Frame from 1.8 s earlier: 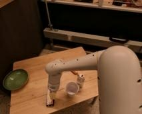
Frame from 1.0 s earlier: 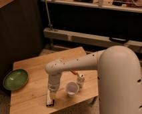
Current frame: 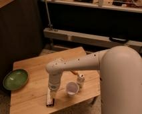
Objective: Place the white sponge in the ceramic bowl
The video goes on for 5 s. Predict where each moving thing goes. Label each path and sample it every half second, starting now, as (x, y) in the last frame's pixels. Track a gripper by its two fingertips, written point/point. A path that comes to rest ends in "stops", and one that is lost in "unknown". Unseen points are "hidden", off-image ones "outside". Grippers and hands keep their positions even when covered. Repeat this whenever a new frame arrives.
robot's right gripper: (52, 97)/(52, 96) (57, 82)/(57, 81) (59, 73)/(59, 71) (60, 73)/(60, 71) (72, 68)/(73, 67) (76, 66)/(76, 65) (74, 63)/(74, 62) (64, 55)/(64, 54) (56, 53)/(54, 50) (62, 59)/(55, 49) (63, 64)/(54, 55)

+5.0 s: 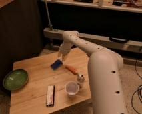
blue and white sponge: (57, 65) (57, 65) (57, 65) (57, 64) (56, 64) (53, 65) (43, 73) (26, 81) (9, 88) (7, 85) (13, 74)
robot's right gripper: (63, 64)/(54, 55) (60, 67)/(52, 58) (59, 69)/(51, 60) (57, 69)/(51, 61) (55, 68)/(52, 64) (49, 67)/(49, 66) (39, 74)/(38, 74) (22, 83)/(21, 83) (5, 92)/(3, 92) (1, 88)/outside (11, 75)/(7, 73)

